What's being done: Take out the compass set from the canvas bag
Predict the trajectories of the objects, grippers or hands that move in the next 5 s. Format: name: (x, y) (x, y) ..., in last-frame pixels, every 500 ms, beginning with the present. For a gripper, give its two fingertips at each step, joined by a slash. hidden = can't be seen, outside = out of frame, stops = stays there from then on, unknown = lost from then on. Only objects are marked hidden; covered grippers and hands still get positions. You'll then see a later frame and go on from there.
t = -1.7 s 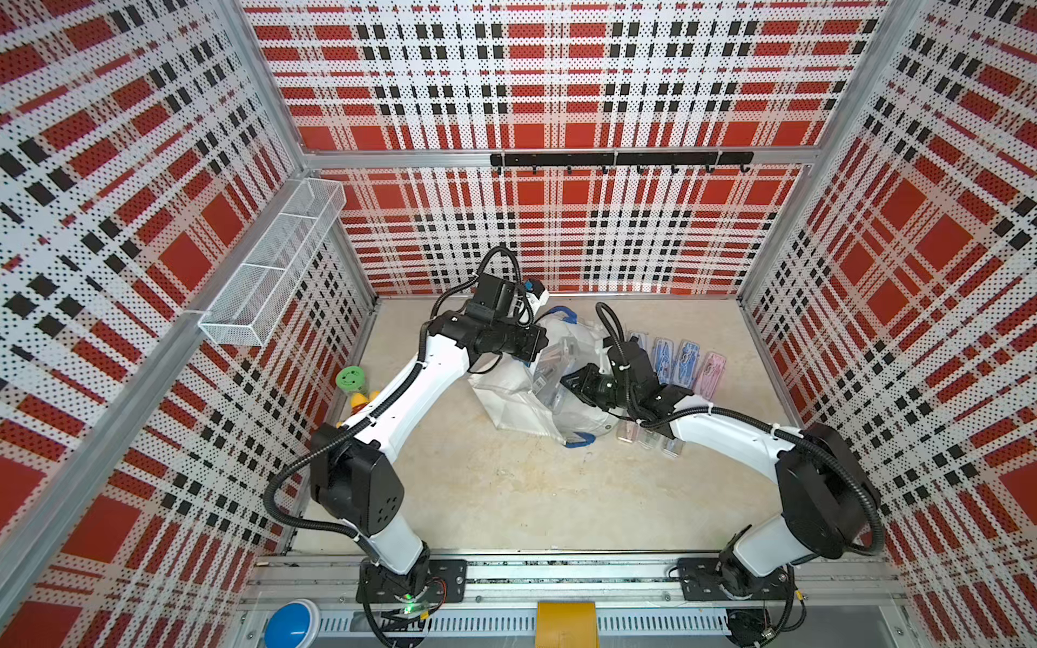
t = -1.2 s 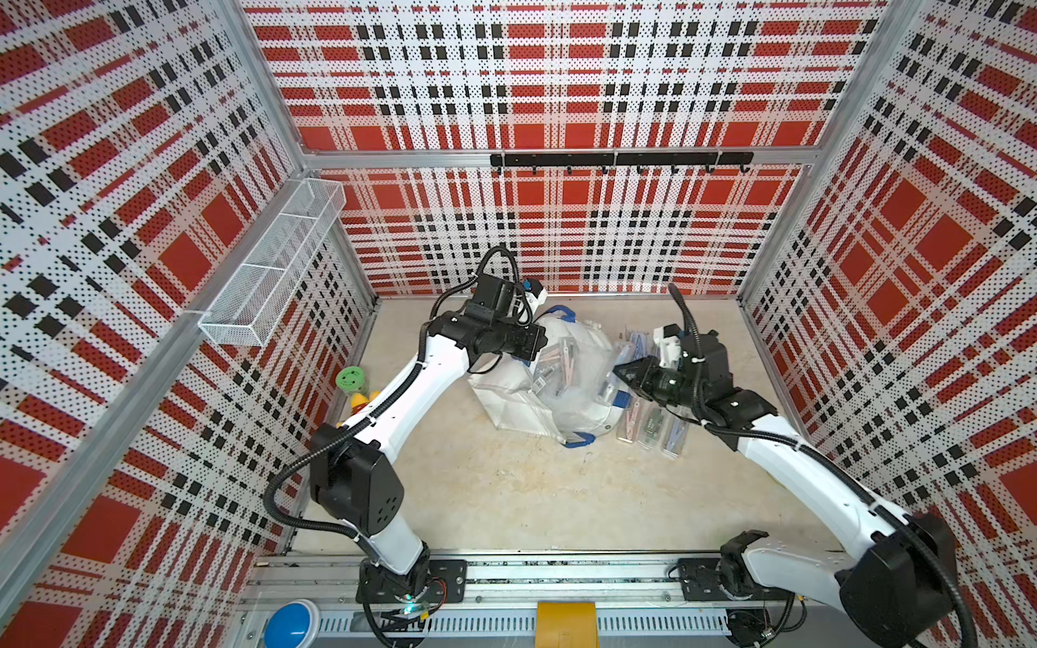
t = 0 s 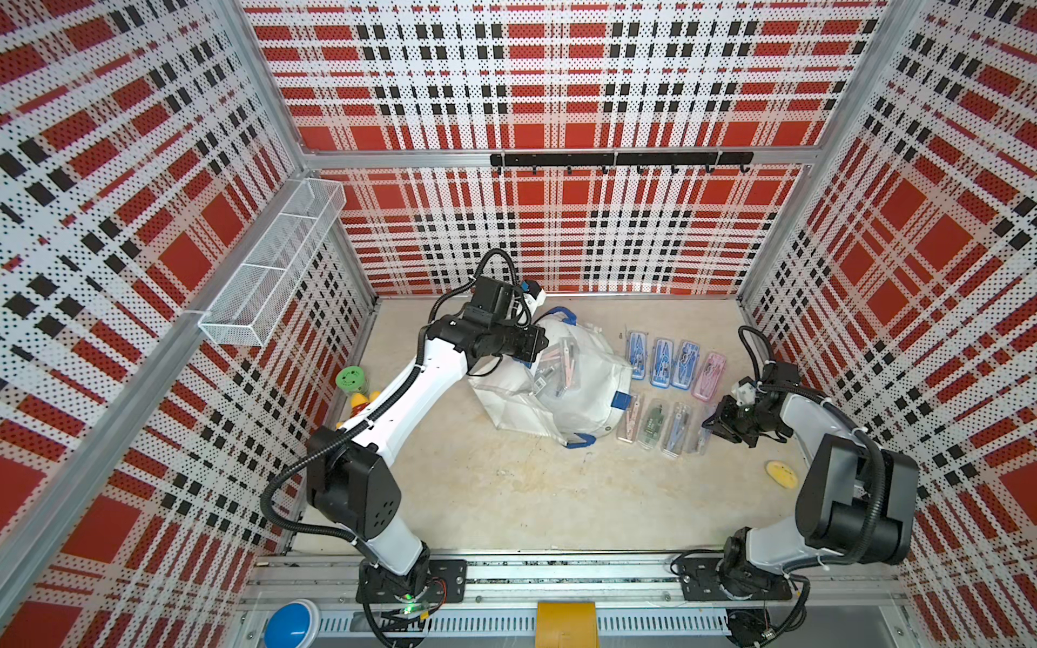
robot's right gripper: (703, 425)/(708, 429) (700, 428)/(707, 433) (706, 421)/(721, 432) (615, 389)/(632, 391) (560, 400)/(573, 399) (564, 391)/(584, 395) (558, 375)/(584, 384) (560, 372)/(580, 379) (546, 377)/(563, 386) (561, 375)/(584, 389) (560, 378)/(578, 391)

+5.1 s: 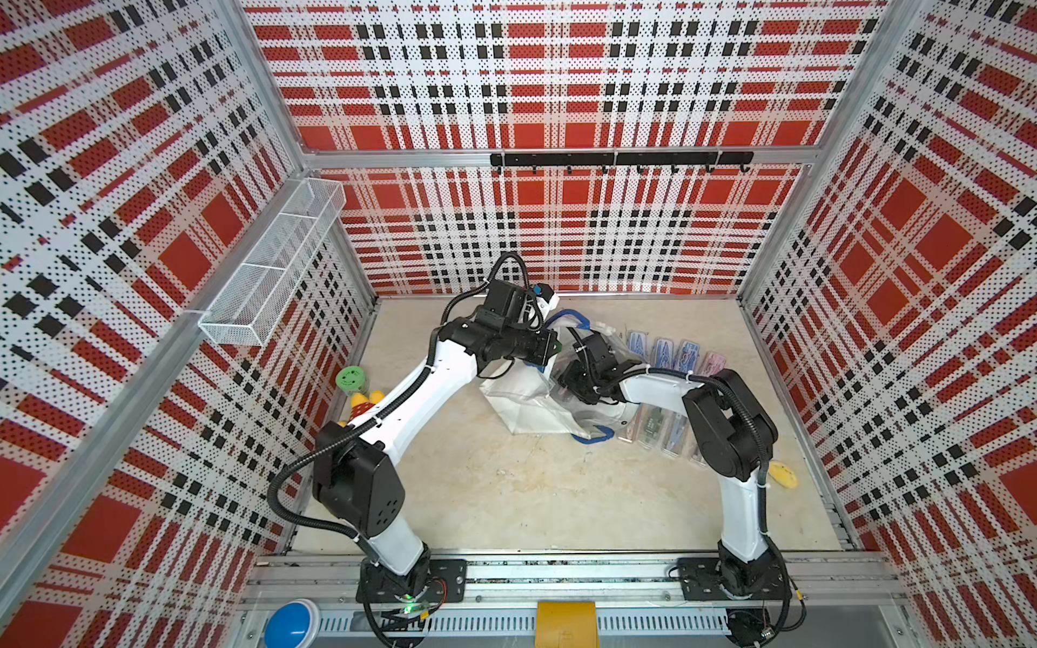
white canvas bag with blue handles: (551, 377) (536, 376) (521, 375) stops
robot's left gripper: (560, 348)/(561, 348) (546, 341)/(546, 341) (501, 327)/(502, 327) (511, 335)/(512, 335) (506, 333)/(507, 333) (510, 337)/(511, 337) (521, 349)/(522, 349) (526, 352)/(527, 352) (522, 350)/(523, 350) (519, 348)/(520, 348) (519, 340)/(520, 340)
robot's right gripper: (560, 378)/(574, 389) (544, 382)/(552, 388) (491, 374)/(498, 379) (500, 381)/(506, 385) (520, 373)/(527, 376) (530, 392)/(544, 399) (526, 381)/(544, 396) (517, 382)/(525, 392) (518, 373)/(522, 378) (535, 369)/(540, 373) (523, 387)/(530, 390)

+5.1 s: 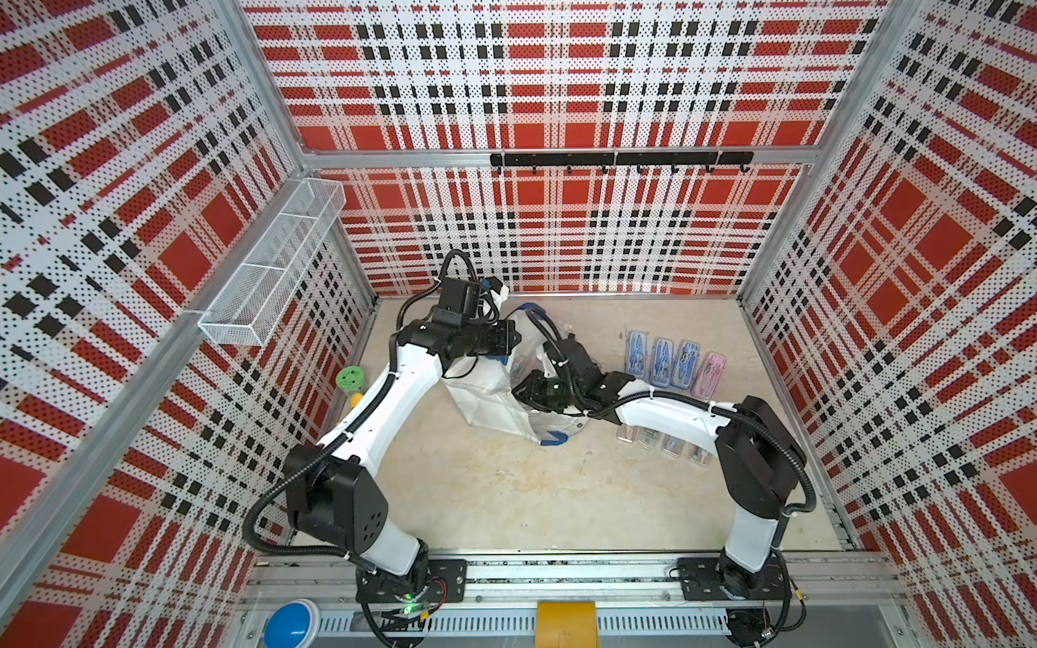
white canvas bag with blue handles: (515, 377) (523, 385) (530, 391) (531, 394) (531, 397) (523, 393) (513, 382) (509, 373) stops
clear pink compass set case: hidden hidden hidden hidden hidden (528, 402) (555, 391) (599, 373) (624, 352) (607, 349) (602, 353)
clear pale compass set case: hidden hidden hidden hidden hidden (531, 379) (525, 372) (515, 363) (514, 364) stops
robot's left gripper: (519, 338)/(520, 338) (528, 345)/(529, 345) (529, 355)/(530, 355) (532, 358)/(533, 359) (530, 363)/(530, 363) (526, 359)/(527, 359) (511, 345)/(511, 344) (492, 337)/(493, 336) (492, 338)/(493, 337) (491, 343)/(492, 343) (477, 339)/(478, 339)
robot's right gripper: (511, 394)/(518, 397) (511, 407)/(523, 412) (529, 405)/(547, 417) (527, 417)/(544, 432) (521, 414)/(528, 423) (519, 406)/(523, 411) (555, 393)/(559, 398) (626, 364)/(630, 368) (642, 346)/(646, 351) (614, 345)/(617, 350) (594, 355)/(602, 368)

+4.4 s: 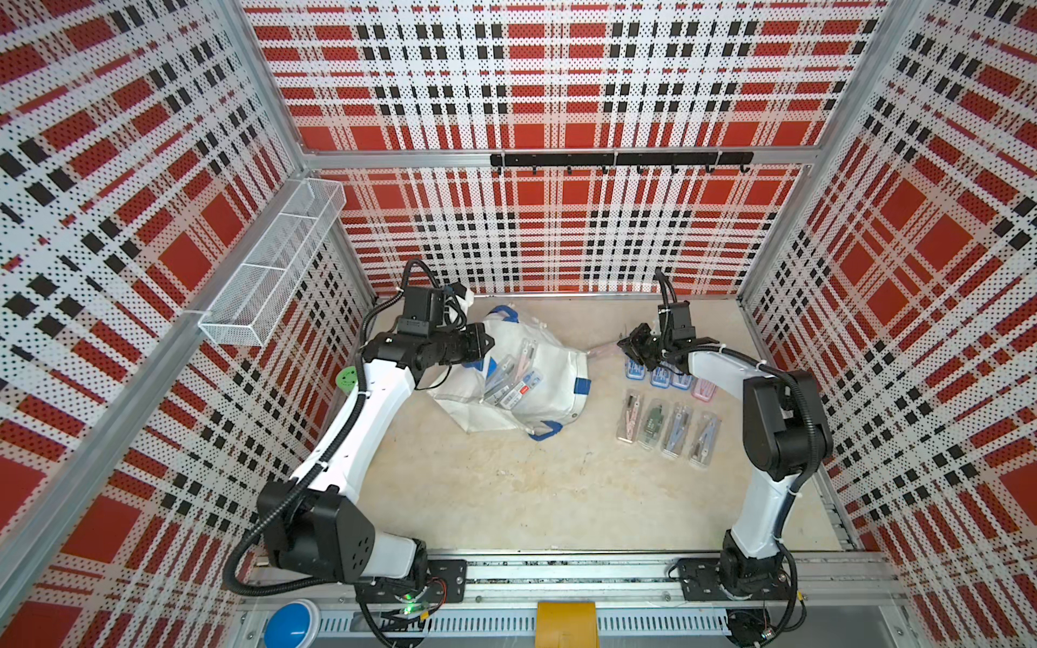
clear pink compass set case: (608, 348) (603, 353) (598, 357) (593, 361) (596, 367) (598, 365) (603, 359) stops
robot's left gripper: (491, 342)/(492, 342) (478, 339)/(479, 339) (472, 338)/(473, 338) (468, 339)/(469, 338) (466, 339)/(467, 339) (465, 339)/(466, 339) (467, 339)/(467, 339) (493, 342)/(494, 342) (511, 348)/(512, 348) (522, 354)/(523, 354) (522, 355)/(523, 355)
robot's right gripper: (618, 343)/(621, 348) (596, 351)/(602, 361) (589, 344)/(608, 355) (574, 375)/(599, 373) (571, 376)/(601, 370) (588, 366)/(606, 368) (598, 355)/(614, 363) (601, 339)/(631, 357) (585, 359)/(601, 367) (533, 417)/(548, 424) (526, 393)/(545, 413)

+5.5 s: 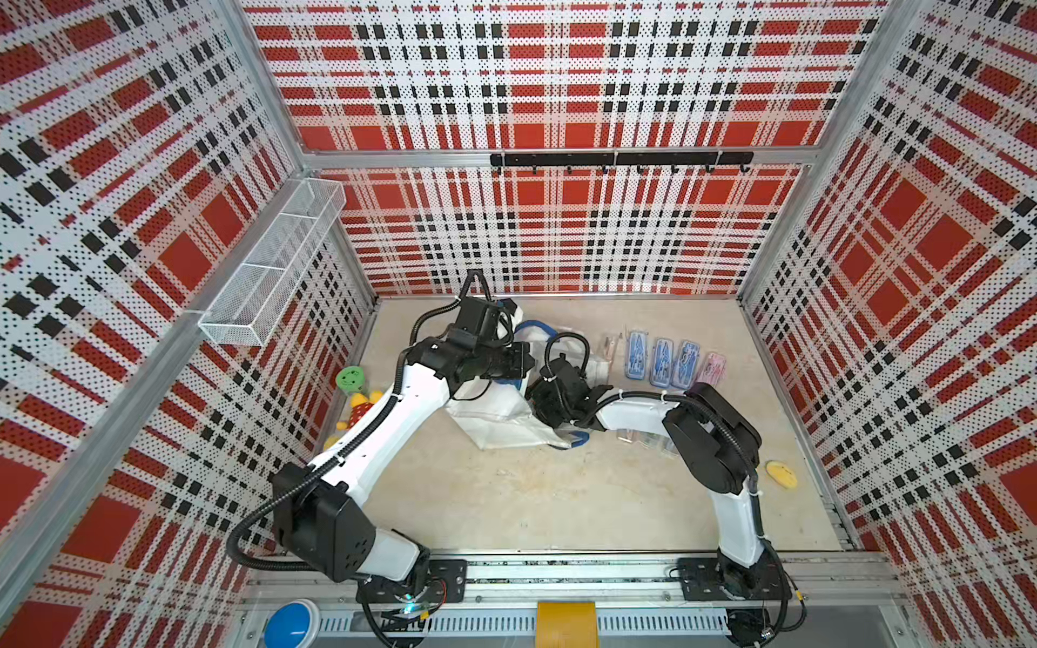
compass set case with red and blue label: hidden hidden hidden (546, 385) (573, 376) (617, 368) (619, 381) (611, 399) (603, 413) stops
robot's left gripper: (533, 363)/(534, 363) (536, 371)/(537, 371) (518, 361)/(518, 360) (512, 360)/(513, 360) (506, 356)/(507, 356) (482, 349)/(483, 348) (473, 347)/(473, 347) (474, 348)/(475, 347) (475, 348)/(476, 347) (490, 341)/(491, 341) (515, 345)/(516, 345)
robot's right gripper: (523, 392)/(536, 411) (516, 390)/(524, 401) (513, 376)/(520, 387) (537, 369)/(545, 380) (558, 354)/(569, 364) (615, 348)/(628, 357) (597, 395)/(611, 403) (595, 407)/(609, 416) (592, 404)/(612, 417) (599, 371)/(619, 386) (589, 373)/(606, 378)

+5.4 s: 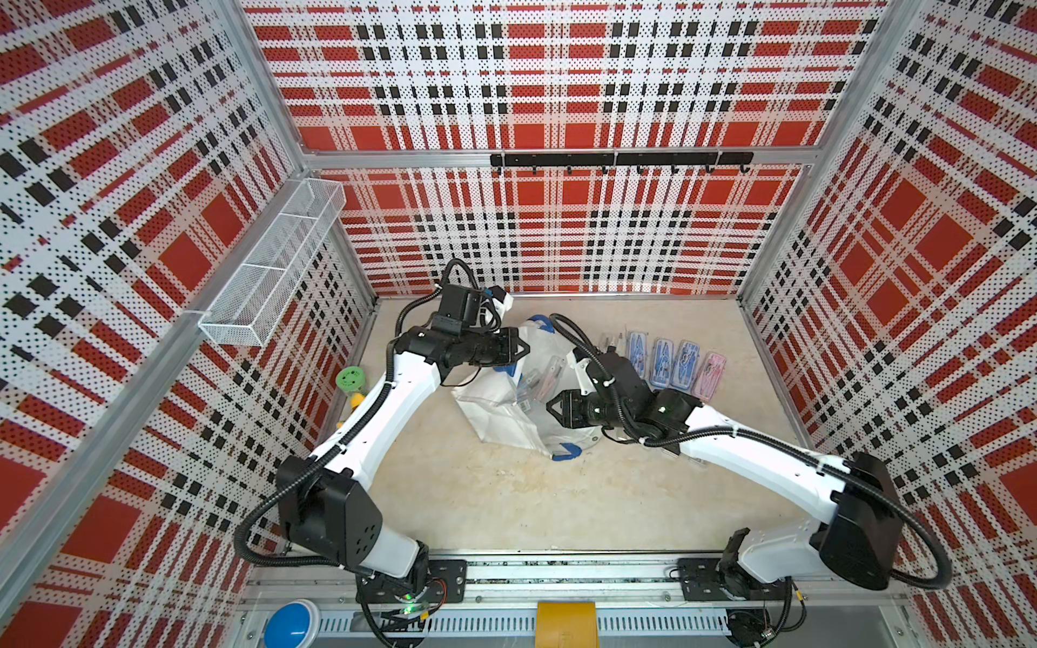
robot's left gripper: (528, 349)/(529, 349) (535, 357)/(536, 357) (533, 362)/(534, 362) (532, 356)/(533, 356) (535, 357)/(536, 357) (537, 373)/(538, 373) (536, 375)/(537, 375) (536, 367)/(538, 368) (530, 347)/(542, 351) (547, 348)/(548, 349) (550, 346)/(552, 346)
robot's right gripper: (547, 405)/(560, 405) (543, 397)/(560, 403) (531, 392)/(553, 402) (538, 403)/(556, 413) (501, 410)/(518, 420) (542, 392)/(561, 407) (541, 392)/(563, 408) (538, 396)/(554, 411) (529, 401)/(545, 415) (520, 398)/(535, 412) (506, 398)/(521, 413)

